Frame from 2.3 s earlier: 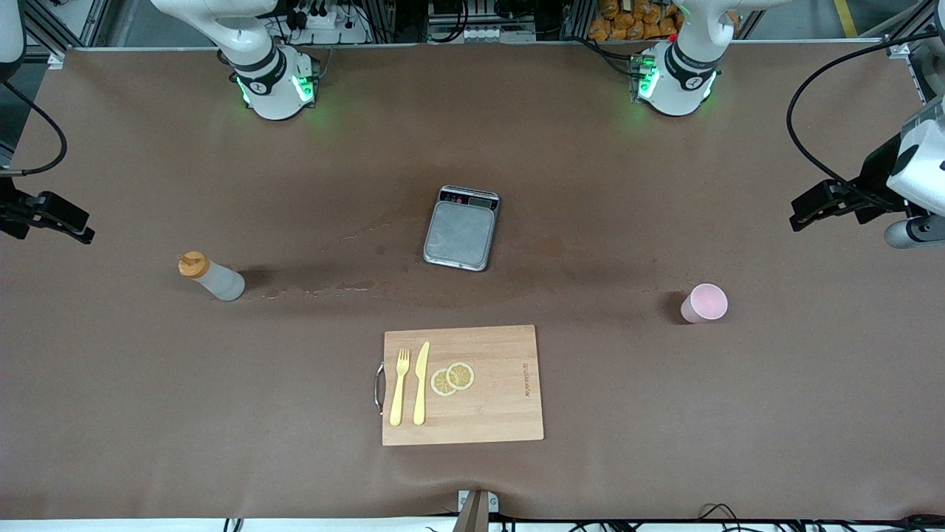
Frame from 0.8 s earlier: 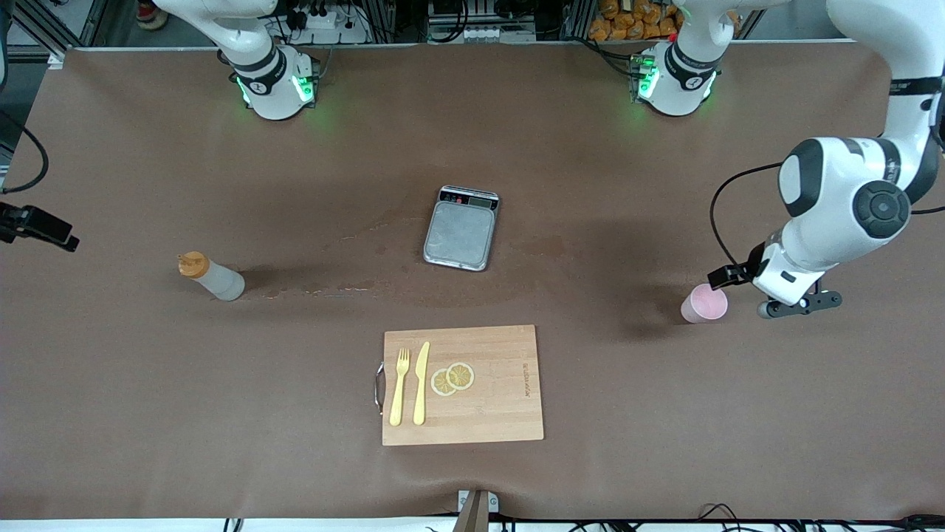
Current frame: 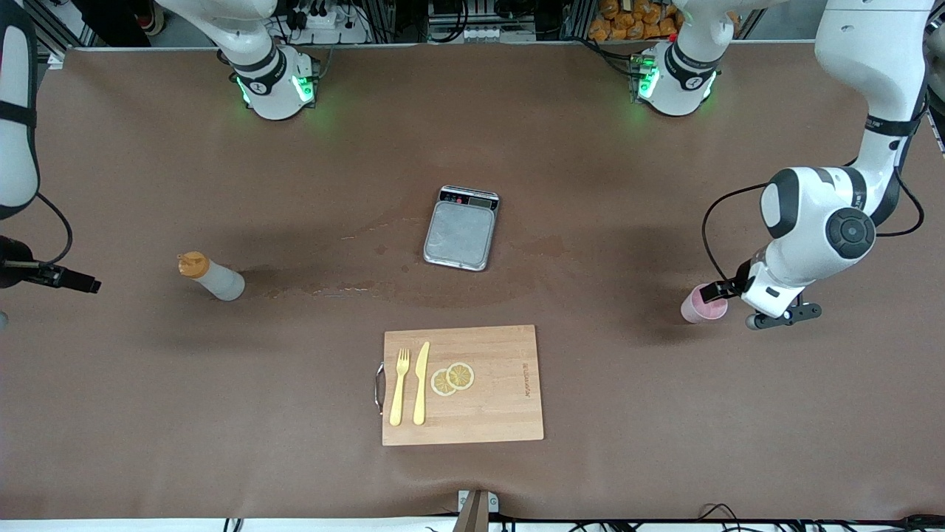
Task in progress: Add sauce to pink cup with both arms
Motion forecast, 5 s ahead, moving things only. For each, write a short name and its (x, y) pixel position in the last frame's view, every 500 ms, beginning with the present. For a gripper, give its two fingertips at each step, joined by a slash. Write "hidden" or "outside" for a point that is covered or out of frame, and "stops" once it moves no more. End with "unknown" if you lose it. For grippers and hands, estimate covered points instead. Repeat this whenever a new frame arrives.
pink cup: (704, 303) (704, 303) (695, 302) (648, 283) (585, 260) (510, 241) (483, 238) hidden hidden hidden hidden
robot's left gripper: (707, 300)/(744, 292) (705, 300)/(727, 295) (706, 302)/(708, 302) (675, 283)/(677, 283) (598, 259)/(600, 259) (519, 239)/(520, 238) (497, 239)/(498, 239) (490, 239)/(491, 239) (479, 233)/(481, 233) (469, 236)/(470, 236) (467, 234)/(468, 233)
robot's right gripper: (47, 277)/(94, 288) (74, 278)/(113, 294) (116, 265)/(139, 287) (164, 260)/(175, 292) (179, 262)/(183, 295) (191, 263)/(194, 297) (208, 259)/(215, 292) (218, 260)/(225, 292) (224, 265)/(228, 285) stops

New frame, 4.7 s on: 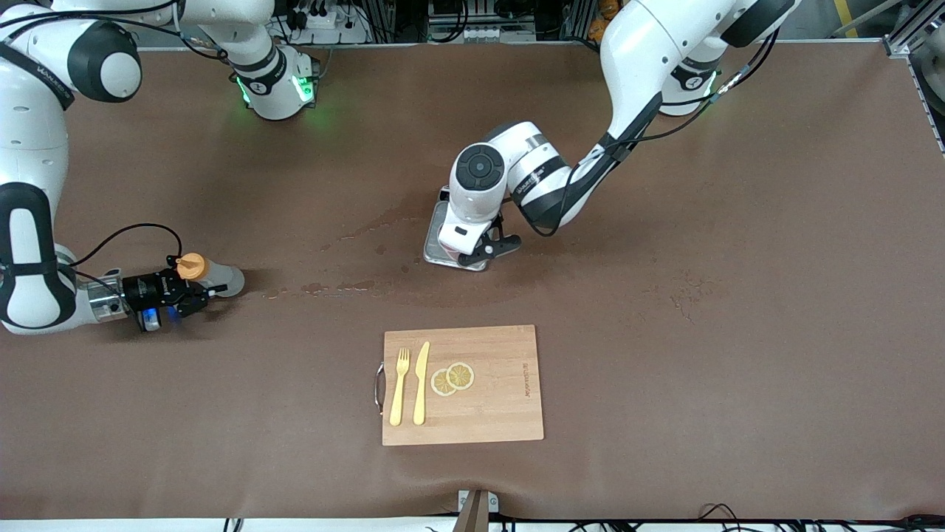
sauce bottle with orange cap: (211, 276) (212, 277) (214, 277) (231, 273) (263, 267) (303, 260) (339, 250) (368, 239) (372, 234) (376, 228) (384, 223)
robot's left gripper: (469, 236)/(470, 235) (465, 231)/(466, 231) (457, 236)/(474, 228) (488, 252)/(528, 230) (633, 276)/(682, 254) (745, 258)/(802, 241) (787, 242)/(846, 229) (815, 208)/(874, 200) (804, 196)/(864, 189) (806, 187)/(865, 181) (804, 187)/(864, 181)
robot's right gripper: (222, 268)/(226, 285) (218, 270)/(224, 288) (218, 267)/(226, 285) (229, 263)/(239, 282) (258, 254)/(268, 274) (298, 245)/(306, 266) (322, 235)/(328, 256) (342, 223)/(345, 241) (349, 210)/(351, 228) (343, 206)/(343, 223) (344, 202)/(343, 220)

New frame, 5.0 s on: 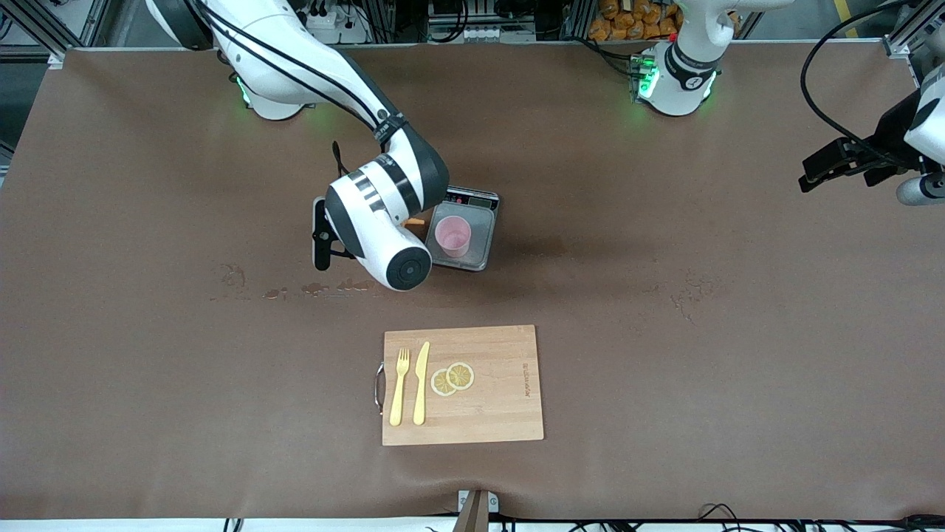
sauce bottle with orange cap: (384, 223) (382, 225) (382, 225) (381, 225) (354, 233) (322, 243) (282, 246) (238, 247) (180, 244) (152, 241) (165, 252)
robot's right gripper: (344, 202)/(344, 220) (342, 204)/(341, 222) (342, 204)/(342, 222) (342, 202)/(342, 220) (334, 216)/(336, 234) (302, 229)/(308, 248) (271, 230)/(280, 249) (241, 231)/(251, 250) (187, 231)/(196, 249) (166, 235)/(173, 251) (179, 248)/(184, 261)

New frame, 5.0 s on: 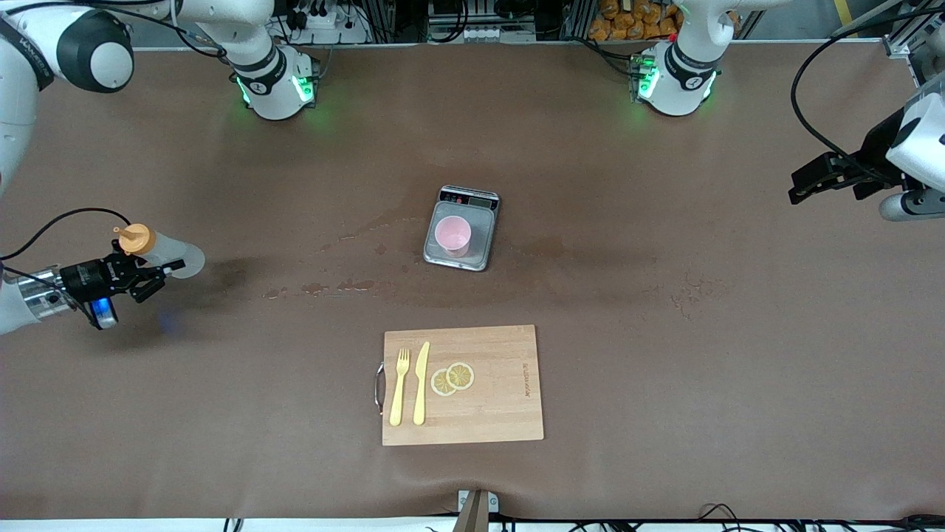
sauce bottle with orange cap: (164, 251) (181, 258) (201, 264) (213, 267) stops
robot's right gripper: (178, 248)/(184, 261) (198, 258)/(203, 271) (216, 262)/(220, 274) (222, 262)/(228, 278) (209, 257)/(221, 289) (177, 259)/(189, 291) (144, 256)/(156, 289) (125, 256)/(140, 287) (134, 245)/(158, 270) (114, 251)/(162, 256) (103, 248)/(156, 247)

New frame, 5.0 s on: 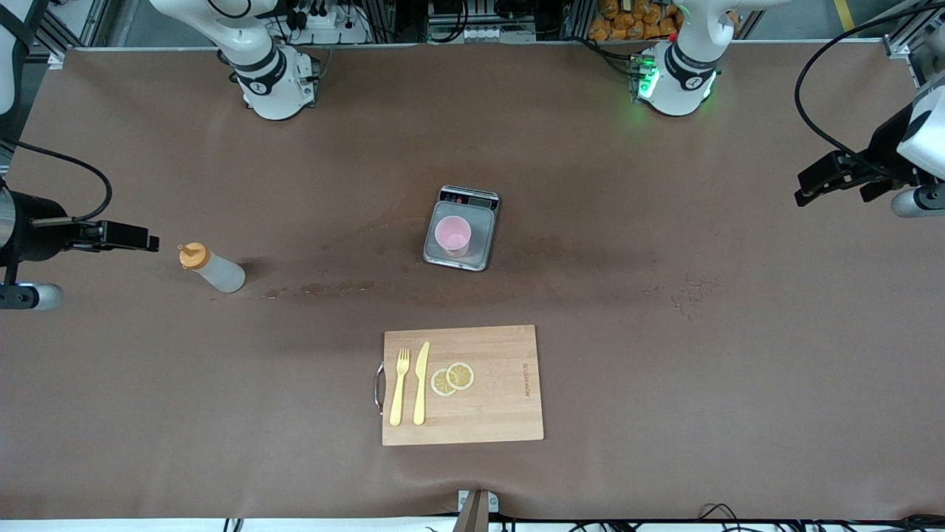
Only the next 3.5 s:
robot's right gripper: (103, 246)/(156, 245) (109, 248)/(161, 237) (107, 239)/(162, 227) (60, 248)/(121, 237) (61, 253)/(123, 242) (37, 252)/(104, 242) (22, 251)/(89, 242) (31, 251)/(98, 241)

